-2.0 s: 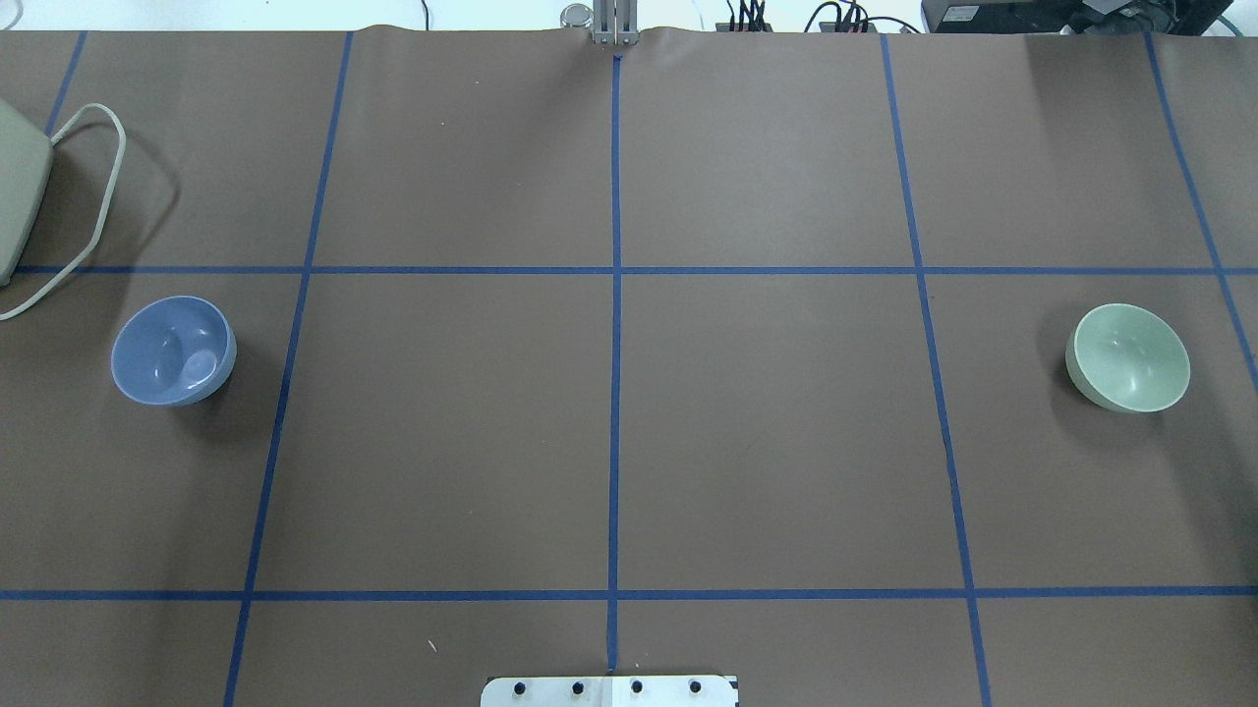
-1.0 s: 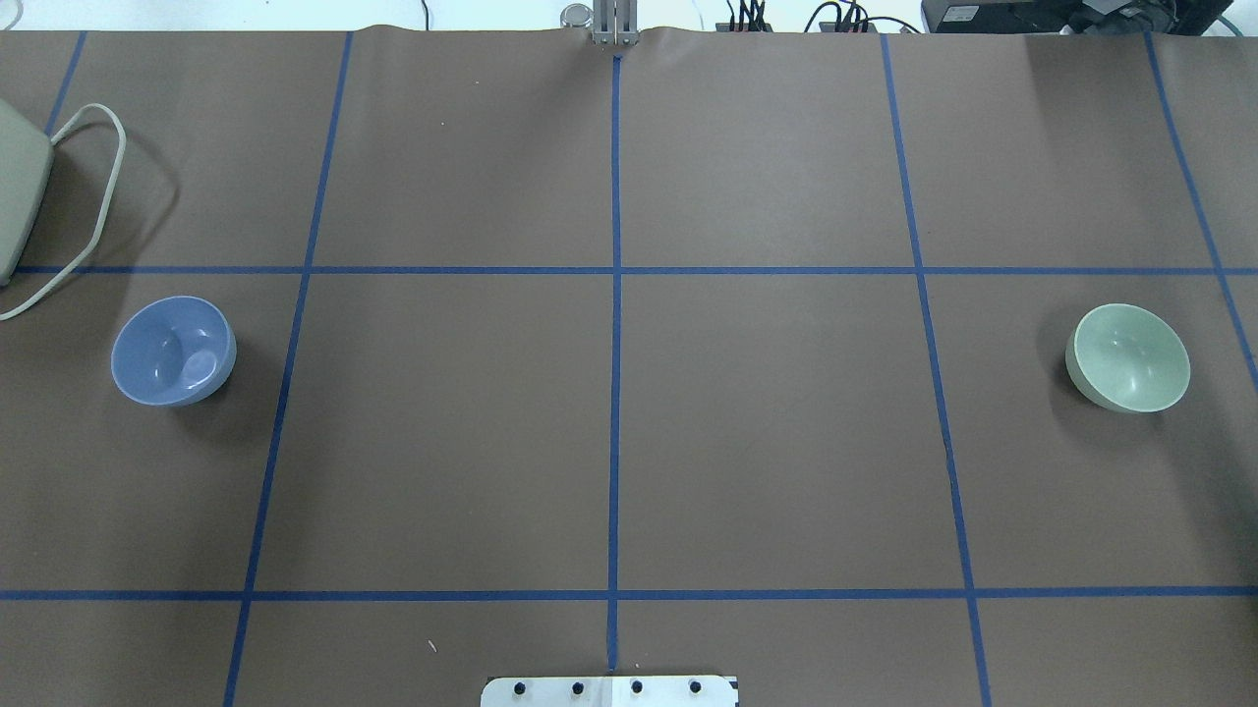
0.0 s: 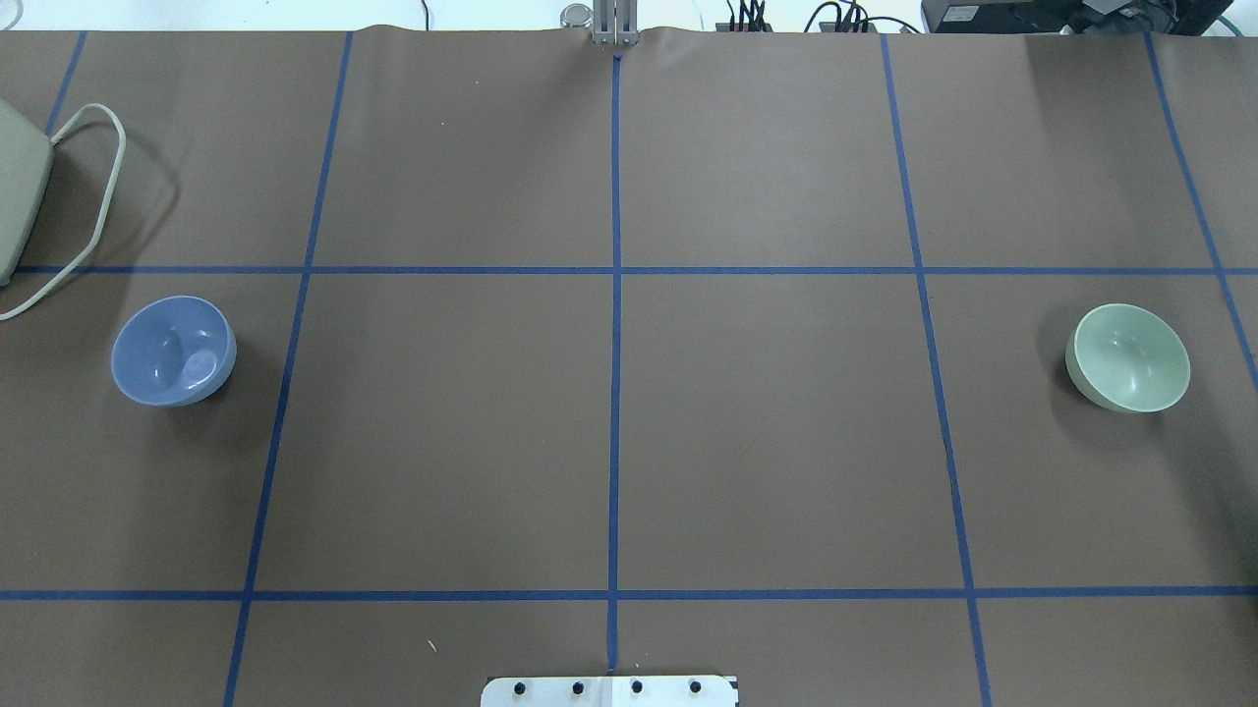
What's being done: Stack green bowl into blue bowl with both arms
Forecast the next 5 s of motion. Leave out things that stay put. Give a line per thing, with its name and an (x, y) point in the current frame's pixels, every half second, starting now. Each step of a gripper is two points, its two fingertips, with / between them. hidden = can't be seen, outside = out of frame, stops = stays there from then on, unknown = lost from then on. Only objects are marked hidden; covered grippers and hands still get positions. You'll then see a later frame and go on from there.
blue bowl: (173, 352) (173, 352) (173, 352) (174, 352) (174, 352) (178, 351) (234, 327) (372, 283) (526, 334) (604, 369) (613, 381)
robot's left gripper: outside outside/(46, 261) (51, 324)/(121, 330) (91, 342)/(133, 348) (115, 345)/(117, 345) (121, 341)/(123, 341) (169, 320)/(172, 321) (314, 275)/(317, 275) (479, 342)/(481, 342) (545, 375)/(548, 375) (555, 387)/(558, 387)

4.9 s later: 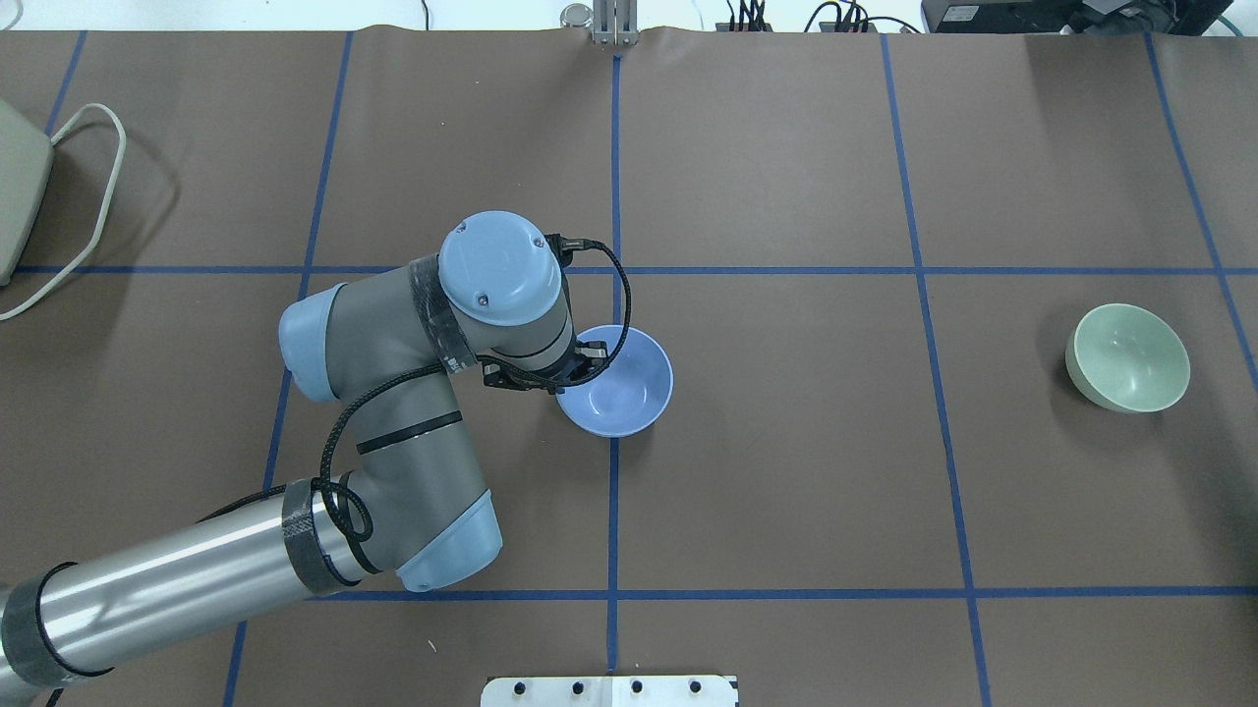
robot's left gripper: (555, 386)/(558, 386) (553, 388)/(559, 387) (516, 369)/(585, 360) (299, 292)/(381, 295) outside/(49, 240) outside outside stops
robot's right gripper: outside outside outside outside outside (1254, 270)/outside (1174, 314)/(1243, 299) (1170, 349)/(1213, 338) (1171, 360)/(1210, 349) (1174, 363)/(1197, 357) (1181, 358)/(1184, 357)

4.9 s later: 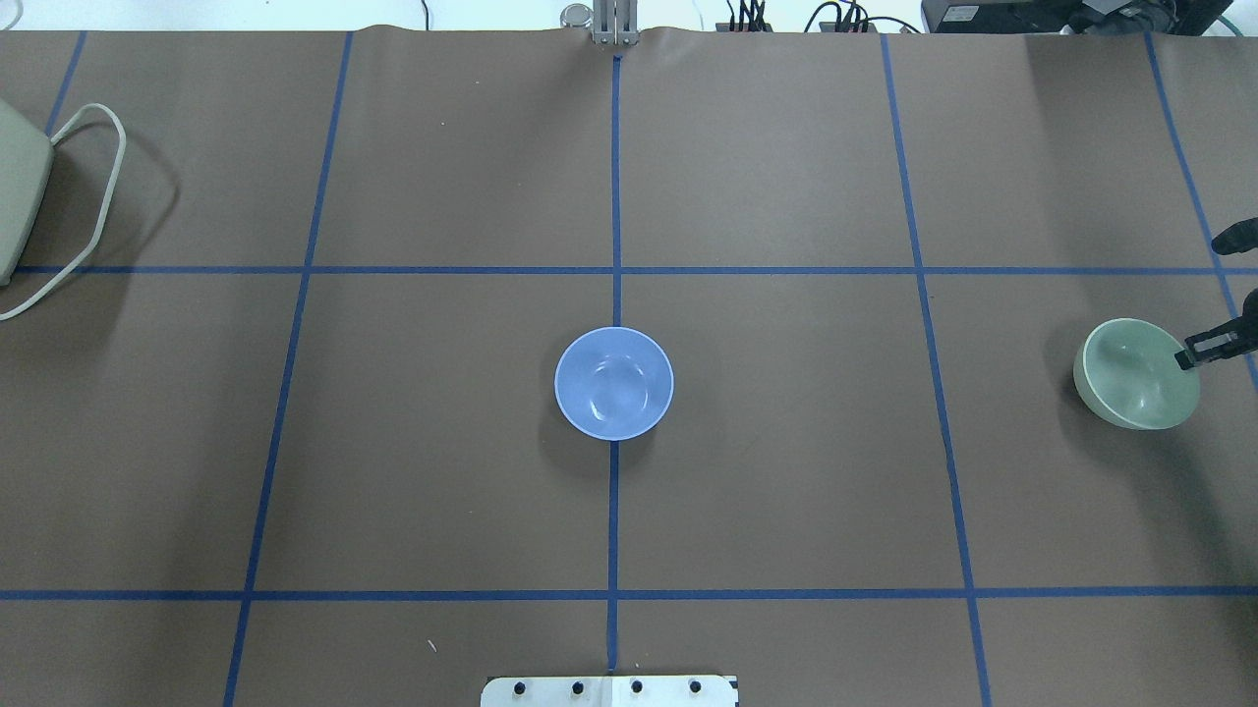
green bowl: (1136, 373) (1105, 344) (927, 281) (748, 273) (628, 330) (604, 368) (606, 377) stops
robot's right gripper: (1183, 360)/(1186, 359) (1157, 334)/(1160, 334) (1005, 264)/(1008, 264) (790, 270)/(793, 271) (683, 342)/(686, 343) (661, 382)/(665, 383) (665, 386)/(669, 387) (669, 387)/(673, 388) (671, 389)/(674, 389) (661, 387)/(666, 388) (643, 375)/(696, 382)

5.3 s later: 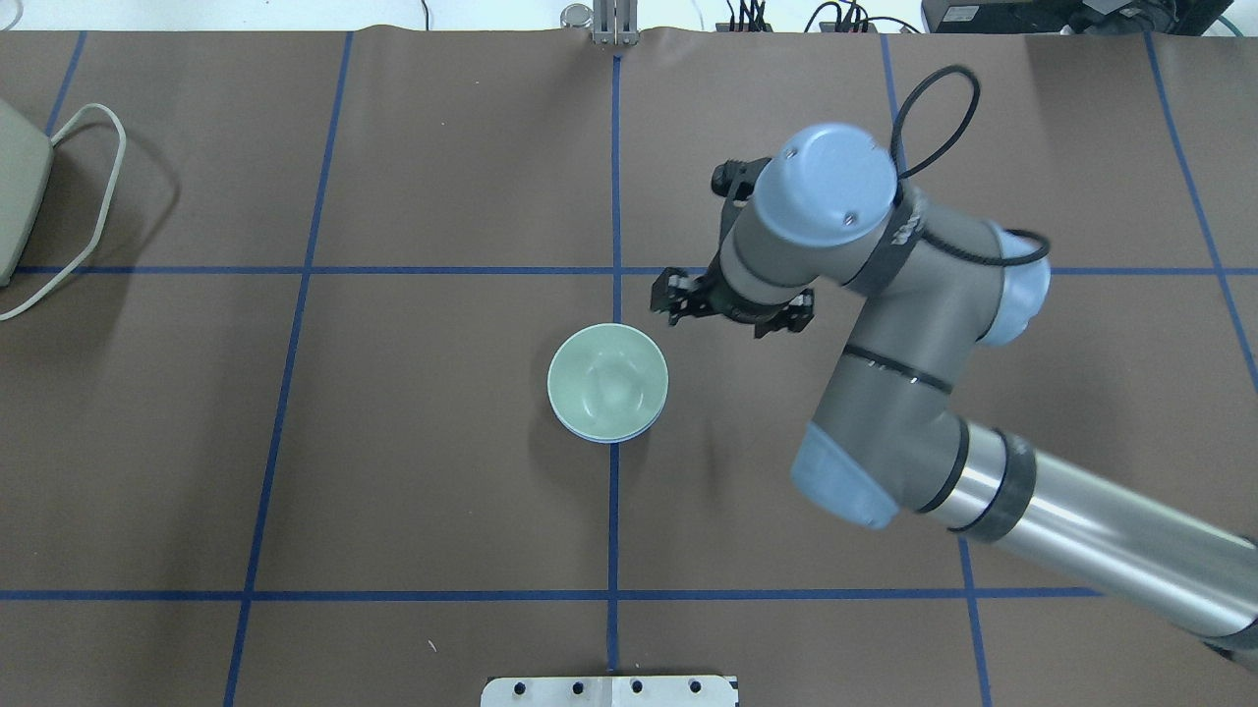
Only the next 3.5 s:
robot's right gripper: (673, 321)/(751, 332) (879, 204)/(956, 203) (1166, 220)/(1243, 206) outside outside stops

